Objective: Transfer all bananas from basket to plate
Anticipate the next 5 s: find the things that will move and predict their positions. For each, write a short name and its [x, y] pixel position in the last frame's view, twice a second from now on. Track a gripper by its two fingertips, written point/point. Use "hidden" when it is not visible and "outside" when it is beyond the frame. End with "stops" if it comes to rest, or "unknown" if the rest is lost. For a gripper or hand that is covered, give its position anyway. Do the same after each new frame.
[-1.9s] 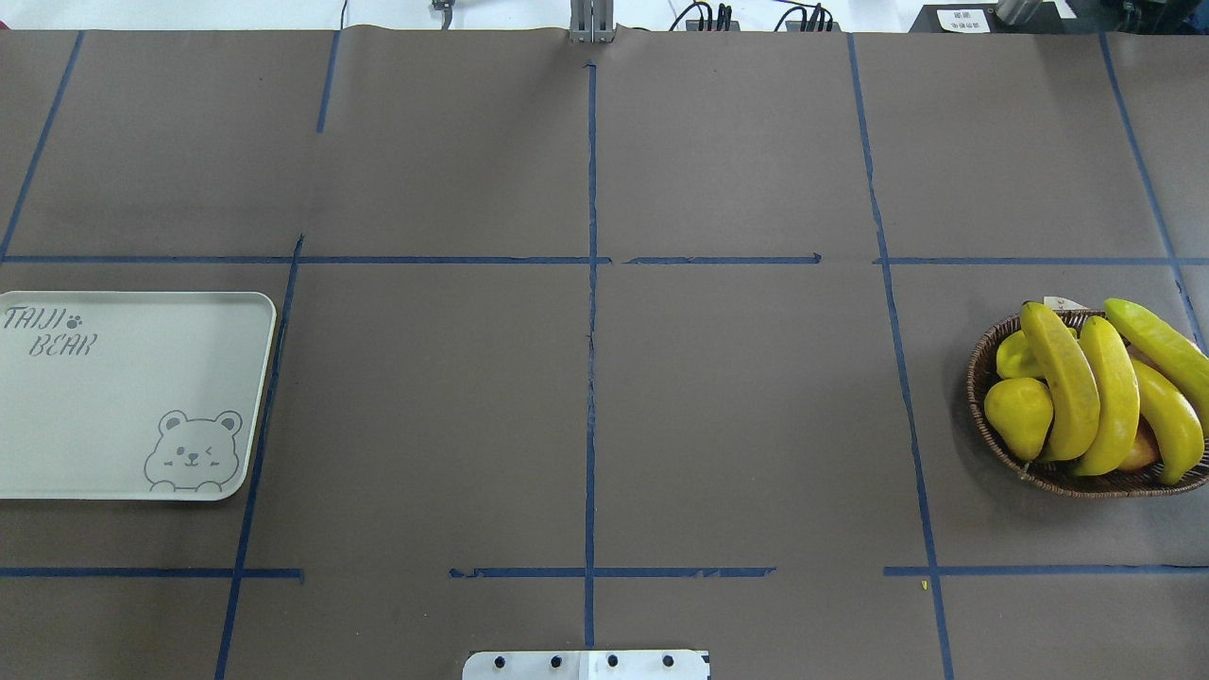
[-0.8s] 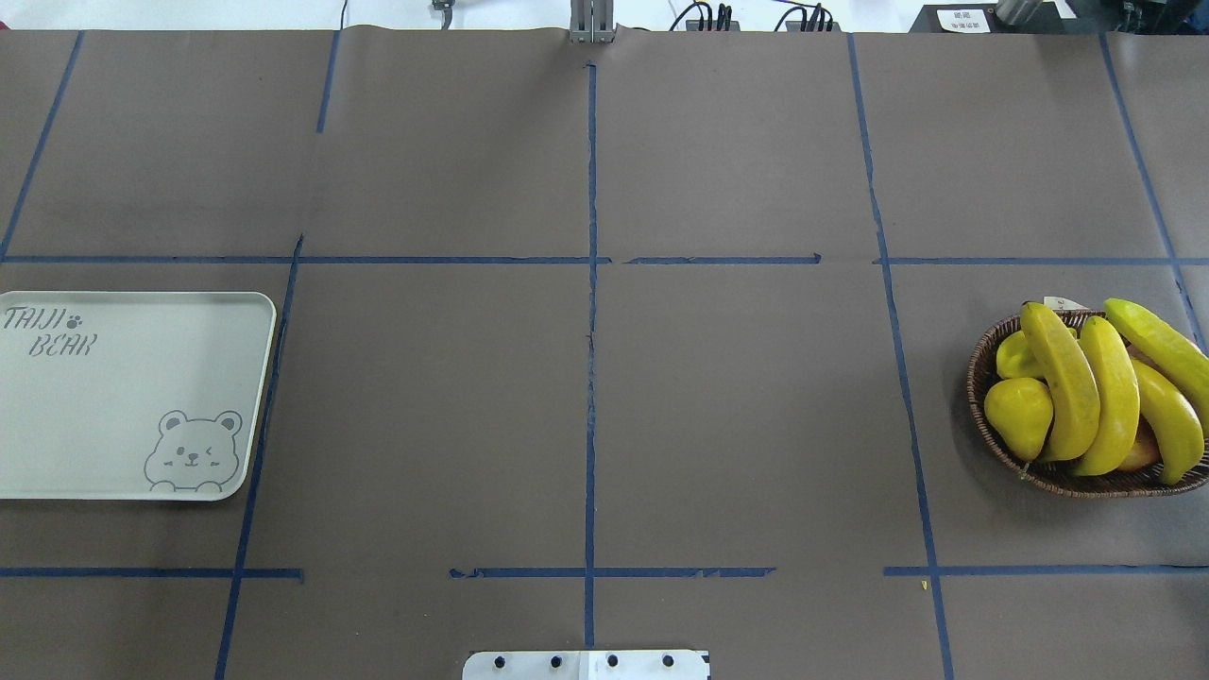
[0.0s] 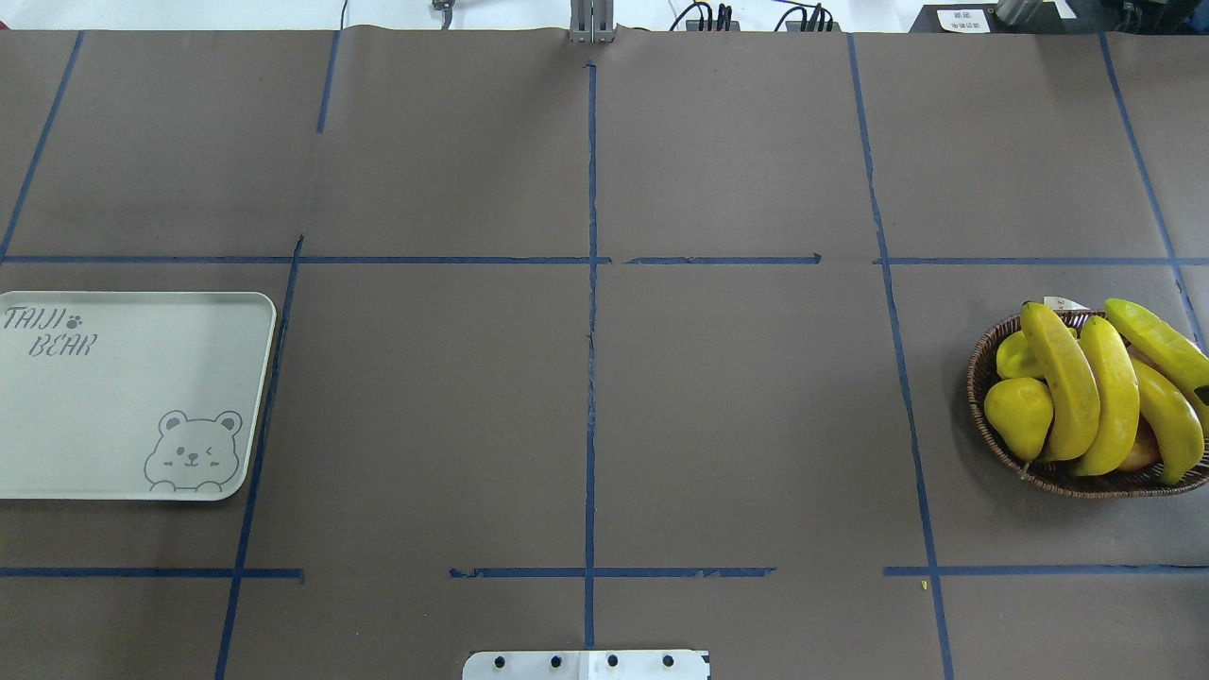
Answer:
greenish-yellow banana: [1167, 351] [1167, 351] [1166, 350] [1163, 343] [1149, 319] [1130, 288] [1111, 257] [983, 269] [840, 288] [728, 311] [617, 334]
robot's left gripper: outside outside outside outside outside outside outside outside [86, 270]/[149, 279] [269, 303]/[333, 298] [386, 313]/[455, 297]
robot's right gripper: [1202, 396]/outside [1189, 405]/outside [1184, 407]/outside [1183, 396]/[1203, 379] outside outside [1120, 299]/[1140, 289] [997, 312]/[1018, 307] [828, 326]/[850, 325] [716, 352]/[740, 351] [603, 379]/[629, 376]

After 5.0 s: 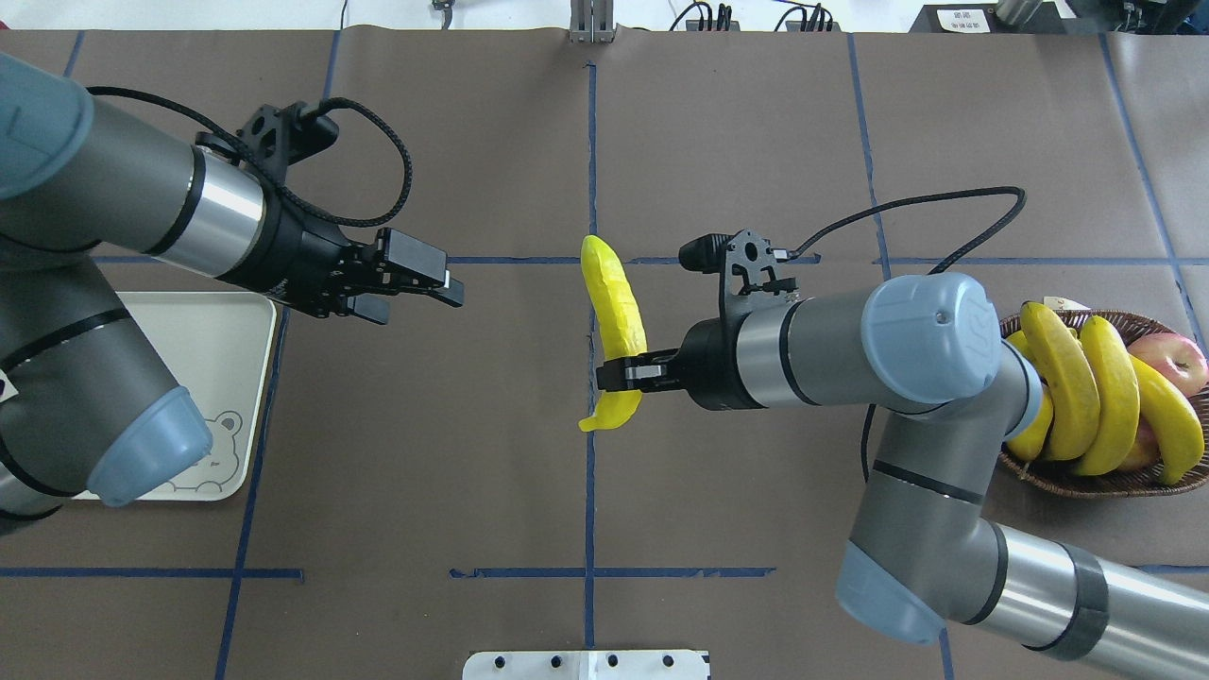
greenish-yellow banana: [616, 334] [556, 355] [541, 362] [537, 361] [535, 361] [532, 361] [506, 362] [386, 357] [267, 352] [161, 356] [78, 373]
robot's left gripper: [387, 313]/[456, 297] [462, 308]/[530, 280] [500, 326]/[564, 296] [518, 336]/[568, 313] [527, 340]/[570, 320] [535, 339]/[558, 328] [528, 338]/[551, 327] [457, 338]/[479, 327] [301, 319]/[323, 307] [129, 322]/[155, 311] [8, 317]/[36, 307]
robot's right gripper: [602, 379]/[628, 376] [535, 401]/[563, 399] [514, 407]/[543, 406] [512, 408]/[541, 406] [509, 407]/[539, 406] [507, 408]/[541, 407] [496, 404]/[571, 403] [562, 394]/[634, 395] [665, 345]/[733, 355] [739, 315]/[811, 325] [861, 306]/[932, 303]

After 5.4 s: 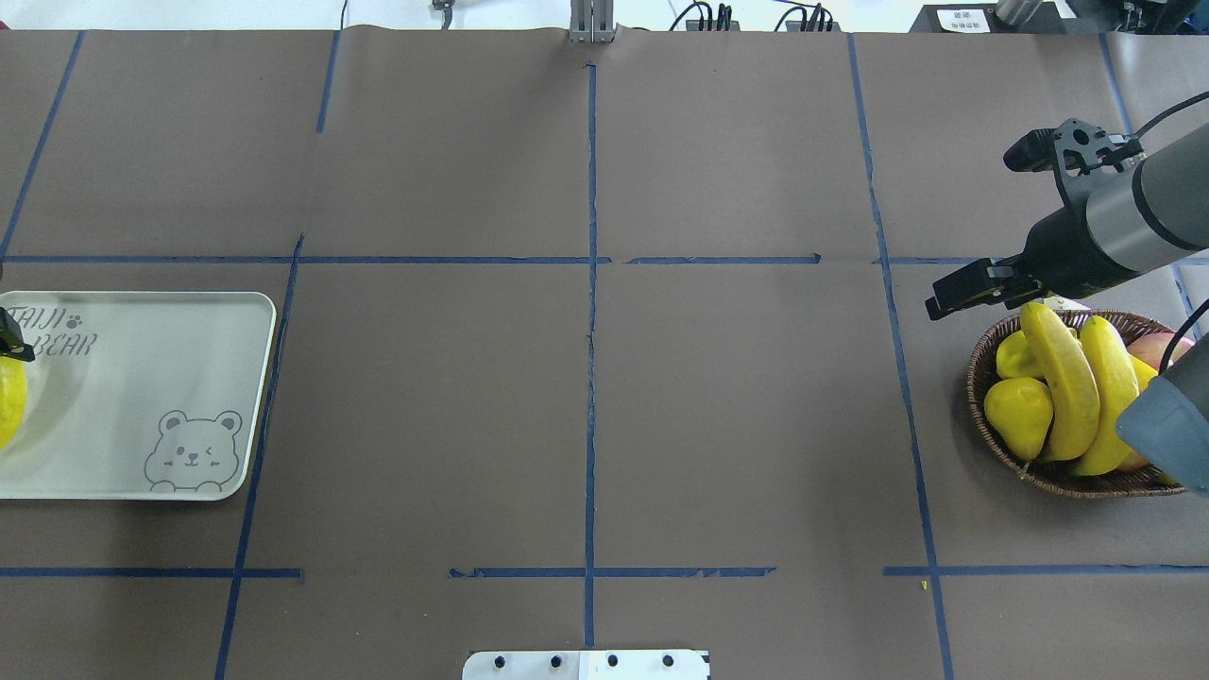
robot's left gripper: [2, 360]/[27, 350] outside outside outside stops
robot's right gripper: [927, 312]/[996, 302] [934, 314]/[1003, 304] [948, 320]/[1018, 310] [1022, 352]/[1098, 338] [1034, 380]/[1103, 364] [1031, 387]/[1091, 371] [1036, 391]/[1093, 371] [1038, 392]/[1089, 374] [1042, 393]/[1080, 379] [1045, 393]/[1076, 381] [1050, 378]/[1081, 367]

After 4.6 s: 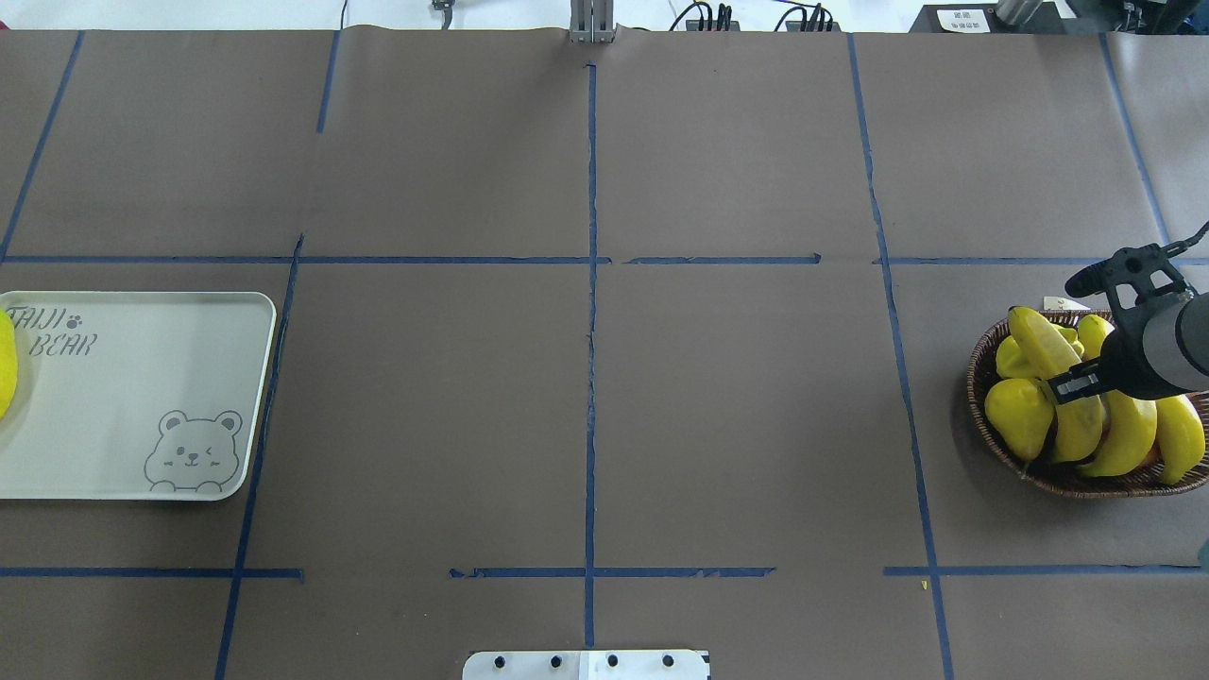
deep yellow banana: [1062, 383] [1074, 368] [1046, 350] [912, 341] [767, 347] [661, 355] [583, 360] [556, 367] [551, 376] [545, 380] [525, 375]
robot's left gripper: outside outside outside/[5, 269] [69, 254]/[116, 232] [222, 249]/[267, 216] [381, 257]/[428, 214] [477, 295]/[527, 250] [532, 342]/[584, 301] [552, 347]/[594, 315] [559, 339]/[581, 323] [549, 331]/[568, 317]
robot's right gripper: [1045, 392]/[1075, 381] [1054, 374]/[1085, 363] [1024, 350]/[1055, 341] [895, 343]/[924, 338] [747, 348]/[777, 348] [631, 357]/[663, 360] [556, 364]/[589, 366] [538, 369]/[571, 372] [532, 378]/[566, 380] [529, 379]/[565, 381] [513, 375]/[593, 379]

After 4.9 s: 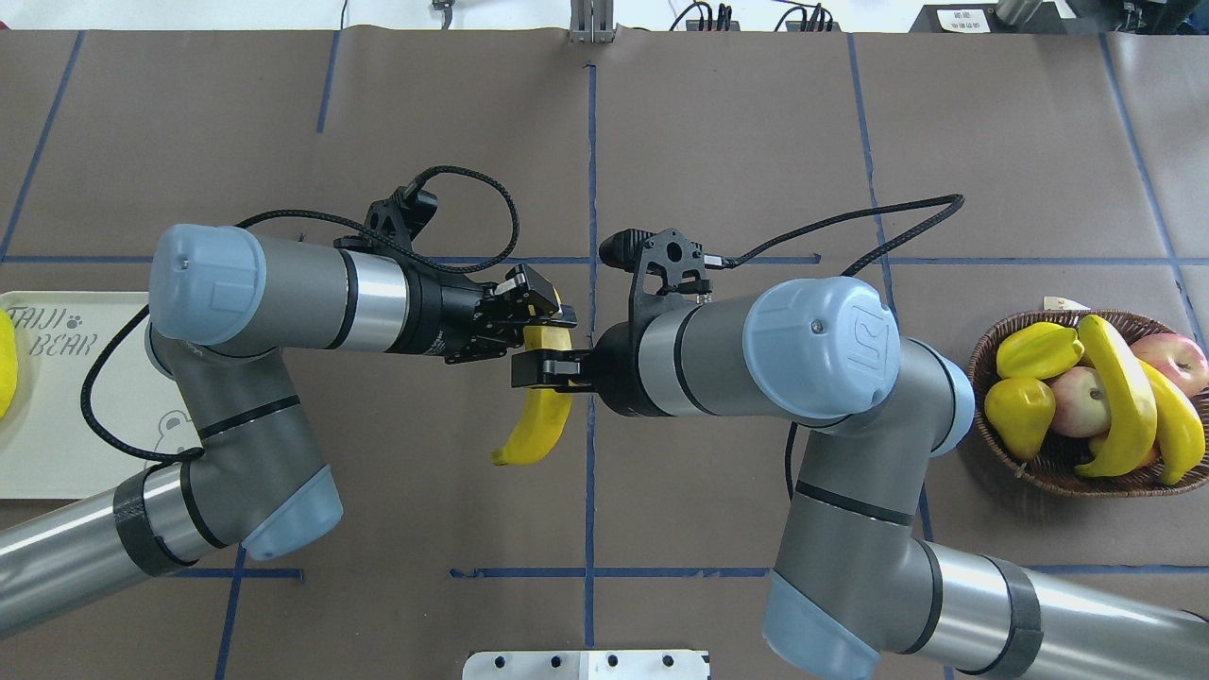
deep yellow banana: [540, 378] [482, 366] [375, 370] [220, 378] [70, 371] [30, 355] [20, 353] [24, 356] stops
robot's left gripper: [552, 333]/[571, 319] [510, 325]/[528, 311] [391, 325]/[413, 311] [237, 336]/[265, 322] [76, 325]/[109, 314] [22, 313]/[52, 302] [6, 311]/[31, 298] [4, 324]/[45, 302] [4, 298]/[69, 258] [60, 303]/[133, 263] [93, 313]/[166, 276]
robot's right gripper: [514, 377]/[589, 380] [544, 363]/[622, 369] [665, 317]/[736, 327] [791, 302]/[858, 304] [882, 296]/[955, 285] [940, 316]/[1013, 297] [945, 318]/[1018, 298] [945, 318]/[1018, 298] [963, 320]/[1038, 299] [1029, 350]/[1109, 331] [1072, 376]/[1145, 365]

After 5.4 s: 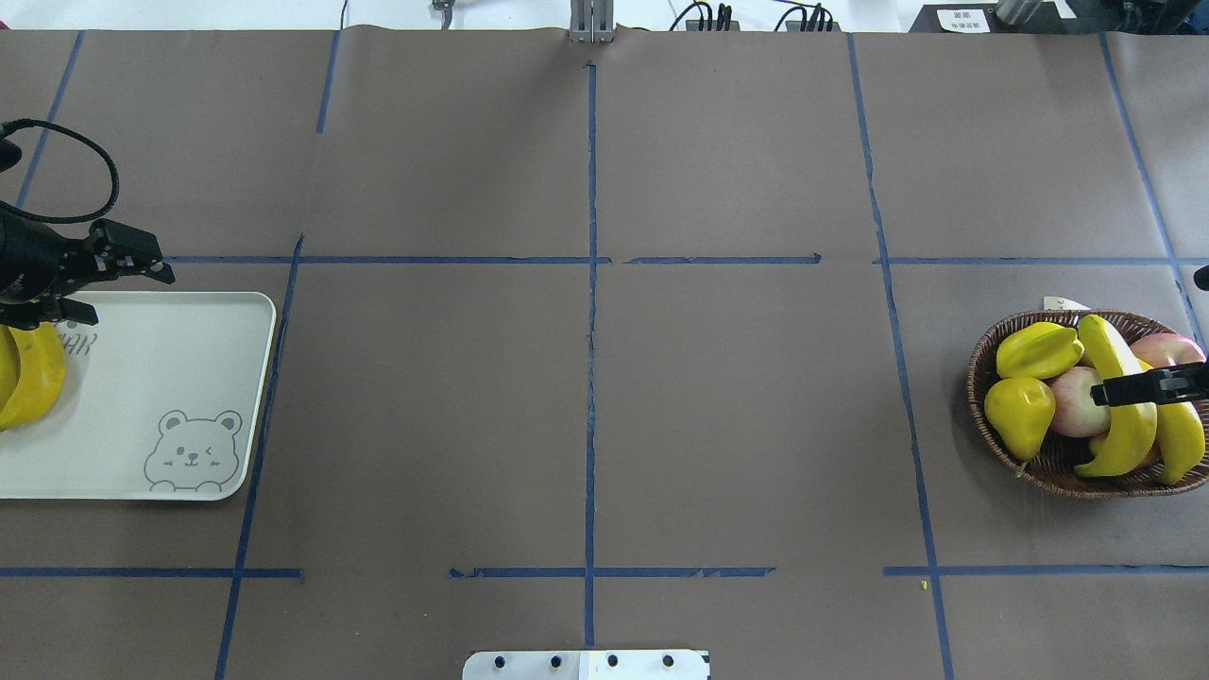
robot's right gripper: [1093, 395]/[1161, 386] [1090, 417]/[1153, 409] [1090, 421]/[1152, 412] [1098, 425]/[1161, 416] [1099, 424]/[1162, 415] [1091, 428]/[1149, 419] [1090, 434]/[1141, 426] [1085, 444]/[1133, 435] [1087, 452]/[1121, 445] [1093, 451]/[1121, 445] [1099, 432]/[1127, 426]

